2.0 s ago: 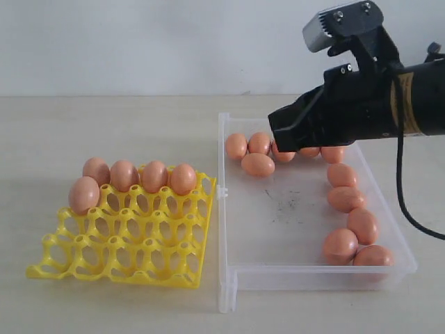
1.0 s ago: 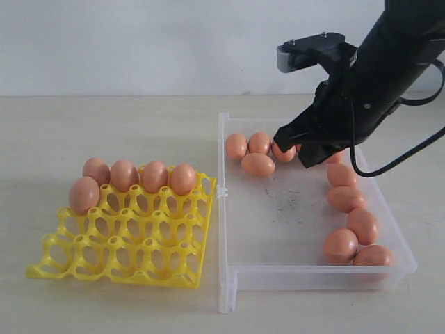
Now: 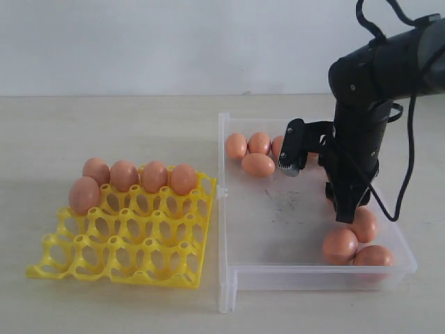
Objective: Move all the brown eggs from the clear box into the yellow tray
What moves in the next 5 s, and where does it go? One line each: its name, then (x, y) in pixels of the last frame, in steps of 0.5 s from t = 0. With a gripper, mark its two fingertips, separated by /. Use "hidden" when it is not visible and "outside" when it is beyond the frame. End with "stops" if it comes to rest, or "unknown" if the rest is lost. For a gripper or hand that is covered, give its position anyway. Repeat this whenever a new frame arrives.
brown egg: (346, 199) (341, 203) (302, 156) (240, 131) (170, 154) (126, 179) (102, 189) (110, 180) (115, 185) (118, 183) (126, 180)
yellow egg tray: (129, 230) (129, 230) (129, 230) (129, 230) (129, 230) (129, 230) (129, 229) (130, 226) (131, 224) (136, 220) (142, 212)
robot's right gripper: (344, 214)/(346, 188) (334, 220)/(341, 199) (273, 165)/(294, 156) (226, 139)/(246, 126) (166, 150)/(178, 128) (79, 210)/(88, 182) (93, 191)/(109, 173) (93, 195)/(110, 178) (103, 198)/(119, 179) (115, 200)/(129, 180) (113, 202)/(134, 174)

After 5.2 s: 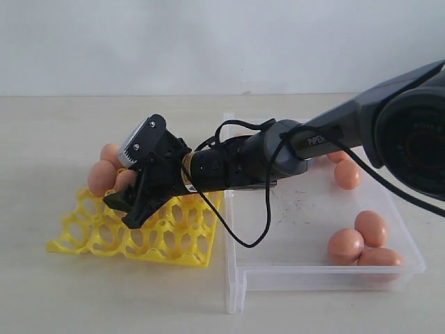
brown egg: (348, 175) (348, 175) (348, 175) (348, 175) (348, 175) (345, 174) (337, 171) (334, 171) (329, 171) (311, 161) hidden
brown egg: hidden hidden (264, 166) (264, 166) (264, 166) (264, 166) (264, 166) (265, 166) (262, 165) (263, 167) (276, 172)
brown egg: (241, 146) hidden hidden hidden (241, 146) (241, 146) (241, 146) (241, 146) (240, 145) (237, 147) (241, 156)
robot's right gripper: (113, 202)/(134, 172) (130, 136)/(159, 111) (224, 94)/(230, 86) (293, 209)/(293, 209) (338, 154)/(355, 151) (324, 189)/(355, 188) (319, 169)/(349, 171) (316, 159)/(344, 166) (325, 175)/(351, 173) (278, 126)/(301, 121) (162, 151)/(175, 128)

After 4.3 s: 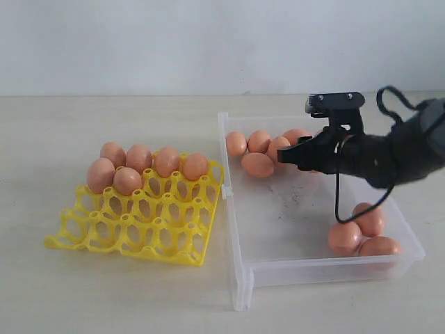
brown egg: (311, 161) hidden hidden hidden hidden (156, 184) stops
brown egg: (257, 165) (271, 170) (284, 176) (298, 181) (299, 198) (289, 206) (309, 203) (329, 202) (342, 201) stops
brown egg: (236, 144) (240, 152) (244, 161) (248, 169) (264, 178) (316, 177) (335, 177) (346, 176) stops
robot's right gripper: (294, 153)/(317, 151) (200, 150)/(214, 132) (116, 159)/(133, 137) (129, 164)/(150, 153) (130, 174)/(151, 164) (123, 160)/(148, 151) (136, 175)/(145, 171) (149, 92)/(160, 91) (275, 150)/(275, 150) (341, 156)/(341, 156) (308, 208)/(339, 198)

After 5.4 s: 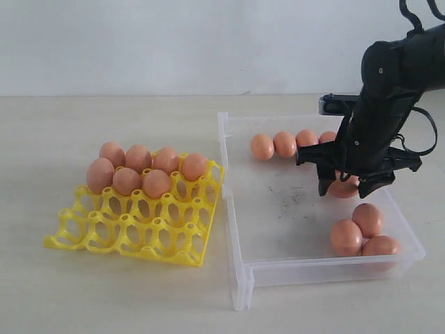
brown egg: (343, 186) (324, 180) (323, 180) (304, 156) (253, 140) (204, 134) (187, 153) (170, 172) (175, 177) (180, 182) (186, 187)
brown egg: (347, 175) hidden hidden hidden hidden (352, 192) (353, 191) stops
robot's right gripper: (321, 191)/(358, 193) (315, 168)/(339, 173) (305, 174)/(336, 182) (292, 155)/(316, 157) (242, 127)/(263, 118) (181, 153)/(195, 134) (181, 175)/(196, 155) (156, 185)/(169, 163) (161, 191)/(176, 172) (160, 192)/(181, 166) (190, 79)/(193, 76)

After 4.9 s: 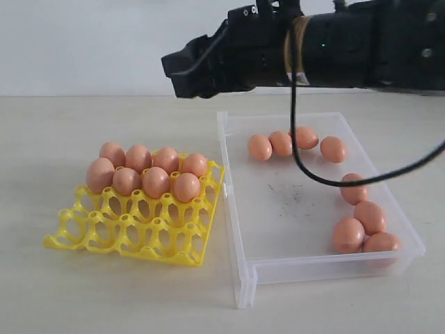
robot's right gripper: (166, 63)/(195, 49) (258, 147)/(258, 147) (267, 189)/(267, 189) (346, 138)/(346, 138) (353, 141)/(353, 141) stops

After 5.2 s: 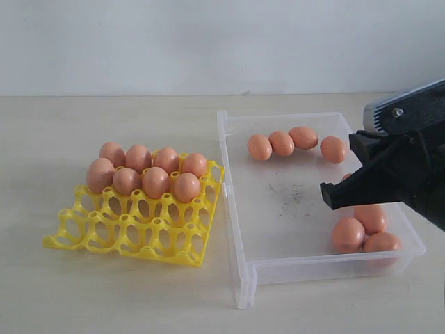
brown egg: (354, 189) (354, 189) (354, 189) (354, 189) (354, 189) (354, 189) (354, 189) (346, 181) (334, 169) (321, 157) (328, 149)
clear plastic box: (313, 200) (313, 200) (313, 200) (313, 200) (313, 200) (313, 200) (313, 200) (314, 201) (316, 201) (318, 201) (323, 196)
robot's right gripper: (354, 138)/(354, 138) (328, 93)/(328, 93) outside (352, 45)/(353, 45) (404, 5)/(404, 5) outside (370, 91)/(370, 91) (338, 158)/(369, 153) (334, 192)/(365, 188) (334, 194)/(357, 190) (318, 143)/(342, 137)

